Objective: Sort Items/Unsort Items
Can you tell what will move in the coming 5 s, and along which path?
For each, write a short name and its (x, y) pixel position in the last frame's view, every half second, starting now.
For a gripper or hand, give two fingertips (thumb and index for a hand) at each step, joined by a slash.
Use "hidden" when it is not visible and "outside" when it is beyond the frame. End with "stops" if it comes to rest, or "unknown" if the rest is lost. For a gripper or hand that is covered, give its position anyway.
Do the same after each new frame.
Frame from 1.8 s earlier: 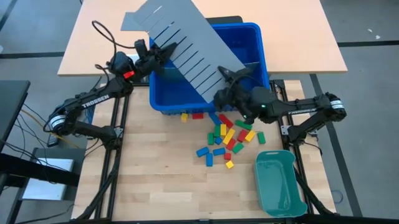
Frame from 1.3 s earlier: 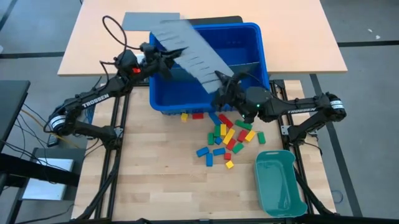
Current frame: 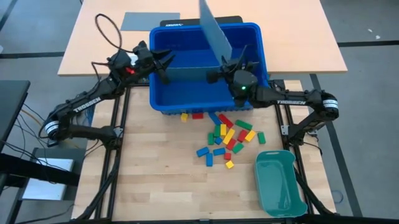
short grey slotted divider: (216, 34) (216, 41) (214, 47) (212, 48) (210, 44) (209, 44) (208, 45) (207, 47) (205, 52) (202, 56) (202, 59)
robot's right gripper: (222, 56)/(222, 56) (220, 65)/(220, 65) (219, 72)/(219, 72) (214, 69)/(214, 69) (213, 66)/(213, 66) (212, 66)/(212, 66) (211, 64)/(211, 64) (210, 67)/(210, 67) (210, 69)/(210, 69) (205, 77)/(205, 77) (204, 78)/(205, 78)

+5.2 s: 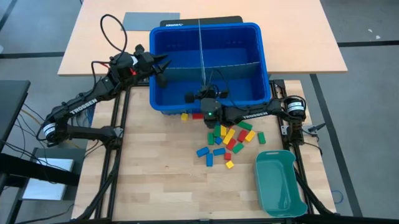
short grey slotted divider: (202, 60) (202, 61) (201, 64) (201, 67) (202, 68) (203, 68) (203, 68) (203, 68) (203, 68) (204, 66) (205, 64)
robot's right gripper: (203, 78)/(206, 77) (204, 75)/(208, 75) (207, 74)/(208, 74) (205, 72)/(206, 72) (207, 73)/(211, 73) (209, 55)/(218, 53) (211, 27)/(217, 24) (200, 38)/(202, 36) (197, 52)/(204, 47) (201, 62)/(207, 58) (212, 71)/(213, 71)

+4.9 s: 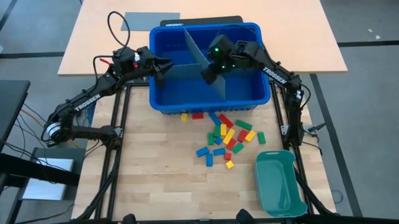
short grey slotted divider: (205, 64) (203, 62) (198, 58) (196, 58) (196, 59) (198, 59) (198, 59) (197, 61) (195, 64) stops
long grey slotted divider: (206, 71) (206, 68) (206, 73) (205, 74) (205, 75) (204, 76) (204, 79) (203, 81) (202, 83) (201, 85) (201, 86)
large blue bin: (208, 68) (208, 68) (208, 68) (208, 68) (207, 68) (207, 68) (205, 71) (204, 73) (203, 75) (201, 77) (201, 78)
yellow cube: (184, 117) (184, 117) (184, 117) (184, 117) (184, 117) (184, 117) (183, 119) (182, 120) (180, 122) (178, 124) (178, 125)
red block: (198, 116) (198, 116) (198, 116) (198, 116) (198, 116) (198, 116) (197, 119) (197, 121) (196, 123) (194, 126) (194, 127)
blue block: (214, 118) (214, 118) (214, 118) (214, 118) (214, 118) (214, 119) (212, 121) (210, 125) (209, 129) (208, 132) (208, 133)
red block: (226, 121) (226, 121) (226, 121) (226, 121) (226, 121) (226, 121) (225, 122) (224, 123) (223, 125) (221, 128) (221, 129)
green block: (217, 131) (217, 131) (217, 131) (217, 131) (217, 131) (217, 131) (217, 132) (216, 134) (216, 137) (215, 140) (214, 142)
blue cube: (218, 141) (218, 141) (218, 141) (218, 141) (218, 141) (218, 141) (218, 141) (218, 143) (218, 146) (218, 148) (218, 149)
hand on the left: outside outside outside outside outside (161, 209)/(146, 194) (172, 195)/(156, 175) (173, 189)/(156, 167) (169, 185)/(151, 165) (169, 185)/(153, 163) (170, 186)/(158, 162)
robot's left gripper: (171, 59)/(174, 64) (171, 61)/(174, 65) (171, 61)/(174, 66) (170, 59)/(173, 64) (170, 59)/(173, 63) (183, 49)/(186, 52) (189, 42)/(191, 43) (194, 42)/(194, 43) (183, 40)/(183, 40) (187, 40)/(187, 40) (192, 43)/(192, 43)
robot's right gripper: (210, 71)/(212, 70) (210, 65)/(210, 65) (208, 69)/(208, 69) (205, 69)/(205, 69) (205, 77)/(205, 77) (203, 78)/(203, 78) (202, 81)/(202, 81) (201, 84)/(201, 84) (200, 85)/(200, 85) (197, 90)/(197, 90) (196, 89)/(196, 89)

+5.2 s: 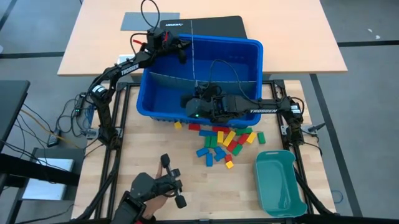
hand on the left: (171, 187)/(160, 162) (171, 186)/(160, 162) (166, 183)/(155, 160) (161, 180)/(150, 157) (160, 179)/(148, 157) (160, 179)/(149, 157) (161, 180)/(150, 157) (165, 183)/(155, 159) (170, 186)/(160, 162) (170, 186)/(160, 162) (167, 184)/(156, 160)
robot's left gripper: (193, 42)/(193, 43) (192, 41)/(192, 41) (191, 41)/(191, 41) (184, 38)/(184, 38) (184, 37)/(184, 37) (184, 36)/(184, 36) (184, 37)/(184, 37) (187, 40)/(187, 40) stops
robot's right gripper: (196, 89)/(196, 89) (197, 88)/(197, 88) (197, 89)/(197, 89) (196, 90)/(196, 90) (196, 92)/(196, 92) (196, 91)/(196, 91) (198, 93)/(198, 93) (198, 93)/(198, 93) (195, 95)/(195, 95) (194, 96)/(194, 96) (194, 98)/(194, 98)

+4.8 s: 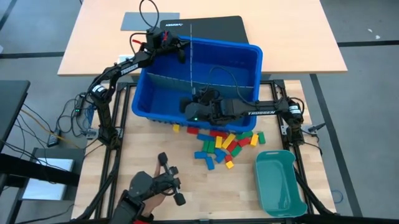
short grey slotted divider: (191, 70) (191, 72) (191, 73) (191, 73) (191, 73) (191, 73) (191, 73) (191, 73) (191, 73) (191, 72) (200, 76)
hand on the left: (170, 185)/(158, 161) (164, 182)/(152, 158) (161, 182)/(150, 158) (155, 192)/(142, 164) (148, 210)/(140, 185) (156, 223)/(143, 214) outside outside outside outside outside
robot's left gripper: (191, 42)/(191, 42) (187, 39)/(187, 39) (186, 38)/(186, 38) (182, 35)/(182, 35) (181, 41)/(181, 41) (187, 54)/(187, 54) (187, 81)/(187, 81) (192, 92)/(195, 98) (183, 90)/(191, 98) (187, 93)/(193, 99) (185, 91)/(185, 91)
robot's right gripper: (194, 98)/(194, 98) (191, 98)/(194, 98) (183, 100)/(193, 96) (197, 76)/(207, 68) (215, 67)/(216, 64) (215, 72)/(215, 72) (224, 83)/(224, 82) (226, 86)/(226, 86) stops

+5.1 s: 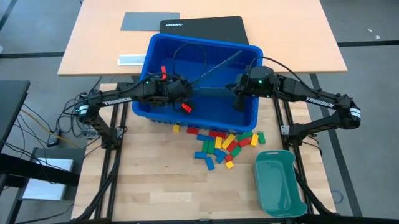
short grey slotted divider: (201, 77) (199, 75) (198, 71) (197, 65) (197, 62) (196, 65) (194, 63) (195, 66) (199, 71) (201, 72) (201, 73)
hand on the right: outside outside (239, 212)/(249, 197) (236, 208)/(246, 191) (236, 208)/(246, 192) (236, 209)/(245, 193) (235, 211)/(243, 196) (234, 211)/(243, 196) (237, 210)/(251, 201) (238, 206)/(255, 200) (238, 202)/(254, 196)
robot's left gripper: (184, 91)/(184, 91) (186, 91)/(186, 91) (190, 92)/(190, 92) (192, 89)/(192, 89) (193, 86)/(193, 86) (190, 89)/(190, 89) (186, 84)/(186, 84) (190, 89)/(190, 89) (189, 90)/(189, 90) (189, 88)/(189, 88) (193, 89)/(193, 89)
robot's right gripper: (226, 86)/(226, 86) (222, 60)/(223, 60) (212, 45)/(212, 45) (210, 44)/(210, 44) (210, 44)/(210, 44) (210, 46)/(210, 46) (208, 48)/(208, 48) (208, 48)/(208, 48) (214, 37)/(214, 37) (213, 32)/(213, 32) (214, 33)/(214, 33)

